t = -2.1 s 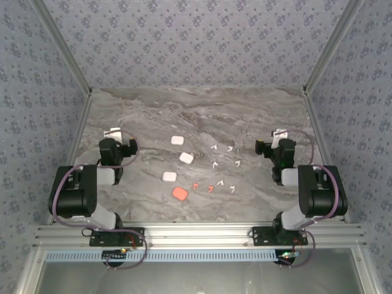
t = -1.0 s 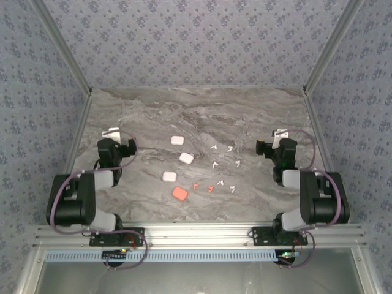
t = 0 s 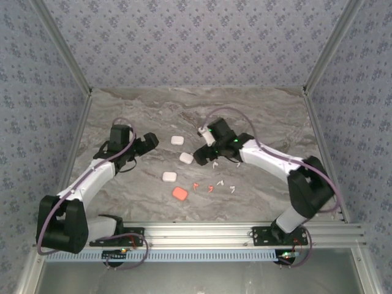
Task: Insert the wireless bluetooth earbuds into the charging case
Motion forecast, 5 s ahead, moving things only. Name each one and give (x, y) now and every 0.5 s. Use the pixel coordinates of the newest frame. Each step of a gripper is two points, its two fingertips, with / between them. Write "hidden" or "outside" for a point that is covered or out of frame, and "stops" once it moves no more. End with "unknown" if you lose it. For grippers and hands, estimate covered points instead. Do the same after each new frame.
white charging case: (186, 158) hidden hidden (195, 149) (197, 137) (195, 136) (195, 135) (195, 136) (196, 137) stops
robot's left gripper: (138, 150)/(154, 140) (139, 151)/(156, 141) (137, 152)/(154, 142) (142, 146)/(158, 138) (177, 135)/(186, 134) (191, 141)/(196, 141) (194, 139)/(196, 139) (192, 137)/(194, 139) (195, 138)/(197, 141) (195, 139)/(197, 142) (197, 140)/(199, 144)
robot's right gripper: (198, 156)/(214, 145) (187, 163)/(199, 151) (185, 164)/(192, 156) (196, 156)/(202, 149) (199, 143)/(204, 135) (196, 144)/(201, 135) (194, 148)/(202, 133) (210, 140)/(224, 124) (203, 142)/(214, 127) (201, 135)/(212, 122) (206, 128)/(218, 116)

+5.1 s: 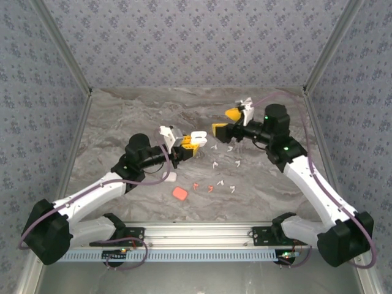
white charging case: (198, 139) (194, 141) (194, 142) (194, 143) (194, 143) (195, 144) (198, 146) (202, 147) stops
white earbud: (214, 147) (214, 147) (214, 147) hidden hidden hidden hidden (206, 140) (202, 142) stops
robot's left gripper: (196, 141)/(198, 145) (192, 143)/(194, 147) (192, 144)/(194, 148) (191, 145)/(193, 149) (191, 145)/(193, 149) (191, 145)/(193, 149) (192, 145)/(194, 149) (199, 151)/(200, 154) stops
robot's right gripper: (212, 125)/(225, 114) (222, 137)/(231, 136) (214, 145)/(221, 145) (211, 144)/(218, 143) (213, 145)/(218, 144) (214, 146)/(217, 146) (221, 134)/(224, 133) (214, 131)/(217, 128) (203, 142)/(205, 139) (201, 144)/(204, 141) (198, 148)/(202, 142)

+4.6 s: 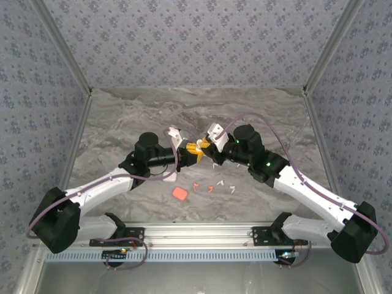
white charging case: (202, 147) (202, 146) (197, 142) (192, 139) (190, 138) (190, 138) (190, 138) (192, 140) (199, 144) (202, 146) (203, 147)
white earbud: (200, 143) (200, 143) (195, 142) (189, 141) (187, 140) (187, 140) (187, 141) (189, 142) (196, 145) (200, 146) (200, 147)
white earbud: hidden hidden hidden (230, 149) hidden hidden hidden hidden (207, 144) hidden hidden
robot's left gripper: (201, 150)/(203, 153) (201, 149)/(203, 152) (198, 147)/(200, 151) (189, 140)/(191, 144) (189, 140)/(191, 144) (188, 140)/(191, 144) (188, 141)/(190, 144) (189, 141)/(191, 145) (197, 145)/(199, 149) (201, 148)/(203, 152) (201, 149)/(203, 153)
robot's right gripper: (201, 144)/(203, 141) (197, 148)/(202, 140) (211, 129)/(221, 120) (231, 143)/(241, 142) (228, 150)/(237, 150) (227, 148)/(234, 147) (229, 147)/(232, 147) (230, 137)/(234, 136) (215, 136)/(218, 132) (208, 139)/(211, 135) (209, 141)/(212, 137)

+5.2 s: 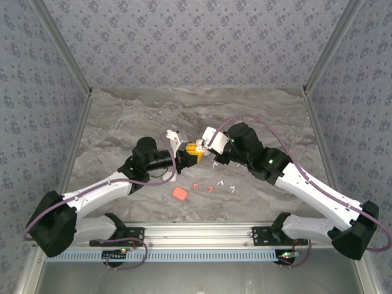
white charging case: (203, 147) (203, 148) (203, 148) (203, 148) (203, 148) (203, 147) (203, 147) (203, 146) (204, 144) (205, 140) (205, 132)
white earbud: (200, 148) (200, 148) (200, 148) (200, 148) (200, 148) (200, 147) (200, 147) (200, 146) (201, 145) (201, 141) (201, 134)
white earbud: hidden hidden hidden hidden hidden hidden hidden hidden hidden (208, 141) (209, 133)
robot's left gripper: (201, 149)/(203, 153) (201, 150)/(203, 153) (202, 150)/(203, 154) (202, 150)/(203, 154) (202, 150)/(203, 154) (201, 150)/(203, 154) (201, 150)/(203, 154) (202, 148)/(204, 151) (202, 147)/(204, 151) (202, 143)/(204, 147) (202, 135)/(204, 140)
robot's right gripper: (209, 143)/(212, 139) (208, 146)/(210, 141) (205, 147)/(207, 141) (208, 144)/(210, 140) (208, 146)/(211, 141) (207, 147)/(209, 142) (206, 149)/(209, 142) (205, 147)/(210, 136) (207, 147)/(213, 131) (221, 131)/(232, 117) (217, 121)/(230, 114)

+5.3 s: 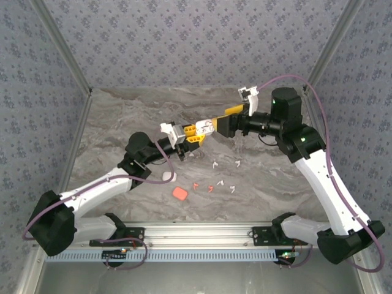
robot's left gripper: (202, 130)/(204, 135) (202, 128)/(205, 133) (203, 128)/(205, 133) (202, 127)/(204, 132) (202, 127)/(204, 131) (202, 127)/(204, 131) (204, 129)/(206, 134) (204, 129)/(206, 134) (205, 129)/(207, 133) (205, 131)/(207, 135) (203, 138)/(205, 140)
robot's right gripper: (213, 121)/(225, 113) (208, 120)/(219, 115) (209, 121)/(220, 116) (210, 121)/(220, 116) (211, 123)/(221, 118) (213, 124)/(225, 115) (205, 127)/(213, 118) (204, 128)/(212, 120) (207, 129)/(213, 122) (215, 125)/(231, 116) (238, 123)/(261, 121)

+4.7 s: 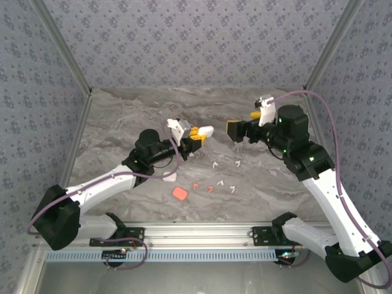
white charging case: (205, 132) (204, 137) (207, 142) (208, 143) hidden (208, 143) (208, 143) (208, 143) (208, 143) hidden hidden
robot's left gripper: (203, 132)/(205, 135) (202, 138)/(205, 139) (206, 142)/(210, 142) (195, 140)/(205, 140) (161, 126)/(174, 124) (131, 140)/(148, 135) (126, 146)/(144, 139) (125, 146)/(144, 139) (137, 144)/(153, 140) (167, 133)/(175, 135) (180, 138)/(183, 139)
robot's right gripper: (229, 122)/(251, 115) (240, 122)/(262, 122) (241, 125)/(263, 126) (237, 128)/(259, 127) (203, 142)/(218, 128) (181, 147)/(191, 131) (177, 150)/(184, 136) (178, 149)/(182, 142) (188, 142)/(191, 135) stops

